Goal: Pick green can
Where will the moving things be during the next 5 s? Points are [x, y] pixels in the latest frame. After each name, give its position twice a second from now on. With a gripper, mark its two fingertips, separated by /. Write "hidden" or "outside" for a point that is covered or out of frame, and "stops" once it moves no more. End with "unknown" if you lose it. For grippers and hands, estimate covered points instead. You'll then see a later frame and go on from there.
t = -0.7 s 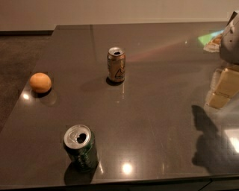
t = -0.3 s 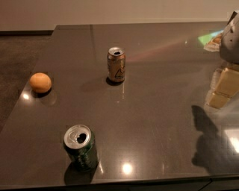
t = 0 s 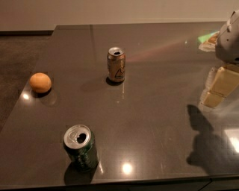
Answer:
green soda can: [81, 148] [81, 148] [81, 148] [81, 148] [81, 148] [81, 148] [81, 148] [81, 148] [82, 145] [85, 137] [90, 117]
robot gripper: [199, 47]/[202, 110] [177, 54]/[182, 117] [152, 62]/[159, 129] [126, 79]/[133, 150] [107, 91]/[115, 165] [93, 98]/[102, 177] [81, 103]/[90, 186] [73, 110]/[81, 187] [70, 118]/[74, 172] [72, 117]/[73, 154] [79, 95]/[77, 131]

